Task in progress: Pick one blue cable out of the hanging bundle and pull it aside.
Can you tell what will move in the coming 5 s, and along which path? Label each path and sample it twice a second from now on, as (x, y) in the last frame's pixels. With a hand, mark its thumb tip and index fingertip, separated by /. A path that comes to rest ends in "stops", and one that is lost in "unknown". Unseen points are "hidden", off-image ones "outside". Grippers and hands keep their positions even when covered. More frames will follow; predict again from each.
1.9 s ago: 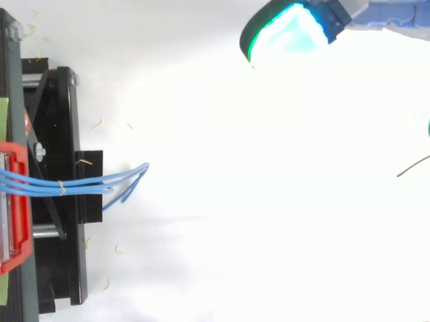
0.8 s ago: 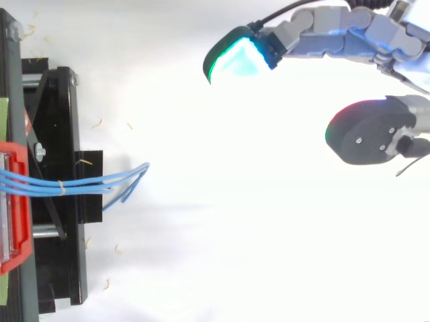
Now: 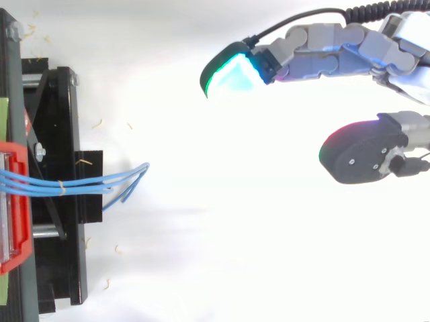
robot hand: (320, 153)/(220, 101) (319, 154)/(221, 102) (319, 154)/(221, 102) (314, 186)/(213, 130) (290, 199)/(194, 152) (254, 201)/(167, 168) (226, 193)/(149, 168) (197, 186)/(131, 167) (163, 196)/(105, 179) (124, 218)/(72, 201) (103, 231)/(60, 213)

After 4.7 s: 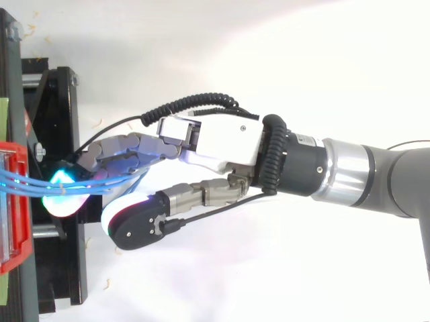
blue cable: (84, 180) (84, 182) (84, 183) (84, 184) (83, 183) (83, 182) (82, 180) (82, 180) (84, 174) (89, 172) (94, 173)
blue cable: (83, 188) (84, 188) (84, 189) (85, 189) (84, 188) (83, 187) (82, 187) (82, 186) (84, 181) (89, 179) (94, 179)
blue cable: (59, 193) (59, 193) (59, 193) (59, 193) (57, 201) (56, 210) (54, 219) (54, 220) stops
robot hand: (108, 227)/(59, 209) (99, 234)/(61, 215) (89, 241)/(63, 221) (80, 248)/(65, 227) (78, 237)/(66, 220) (76, 227)/(66, 214) (74, 217)/(67, 208) (72, 220)/(68, 210) (81, 206)/(81, 199) (86, 196)/(91, 193) (85, 194)/(95, 194)

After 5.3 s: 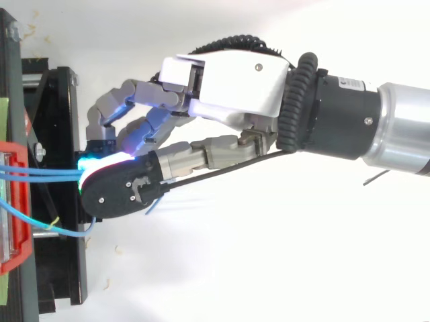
blue cable: (97, 174) (97, 172) (99, 162) (101, 159) (103, 159) (104, 162) (105, 163) (106, 163) (107, 162) (108, 160) (109, 156)
blue cable: (97, 180) (97, 178) (99, 171) (101, 168) (102, 168) (103, 170) (104, 172) (106, 173) stops
robot hand: (85, 193)/(97, 195) (85, 191)/(98, 192) (103, 212)/(101, 188) (95, 181)/(105, 180) (92, 174)/(107, 178) (93, 181)/(108, 182) (93, 186)/(109, 184) (95, 186)/(111, 184) (97, 188)/(114, 184) (100, 194)/(116, 183) (109, 203)/(119, 182)

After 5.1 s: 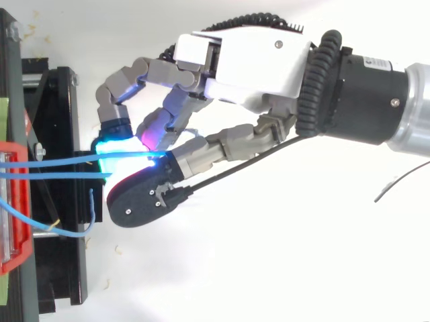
blue cable: (109, 156) (109, 149) (110, 144) (113, 144) (113, 142) (117, 142) (117, 137) (119, 135) (118, 138) stops
blue cable: (108, 174) (109, 167) (110, 163) (112, 168) (112, 178) (116, 178) (117, 174) (120, 171) stops
robot hand: (110, 205)/(120, 181) (115, 205)/(115, 177) (107, 184)/(113, 173) (107, 186)/(119, 171) (123, 200)/(122, 171) (110, 167)/(124, 167) (101, 164)/(123, 161) (105, 155)/(131, 158) (98, 135)/(132, 158) (101, 146)/(131, 157) (104, 147)/(133, 156)

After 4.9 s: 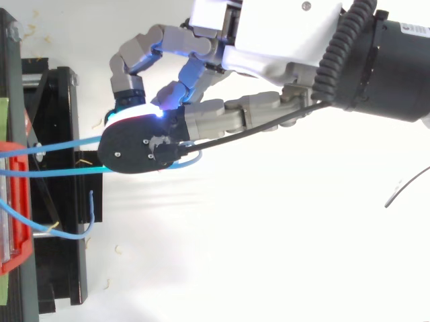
blue cable: (118, 140) (121, 140) (116, 148) (120, 150) (125, 153) (129, 156) (148, 150) (145, 150) (139, 169) (138, 173) (138, 173)
blue cable: (118, 170) (122, 170) (104, 156) (95, 164) (87, 172) (78, 179) (78, 180) (78, 181) (76, 183) (73, 187) (73, 187)
robot hand: (101, 148)/(130, 157) (116, 147)/(144, 154) (118, 152)/(142, 158) (127, 157)/(149, 161) (137, 162)/(155, 165) (146, 167)/(161, 169) (200, 158)/(212, 159) (201, 150)/(213, 153) (191, 153)/(202, 156) stops

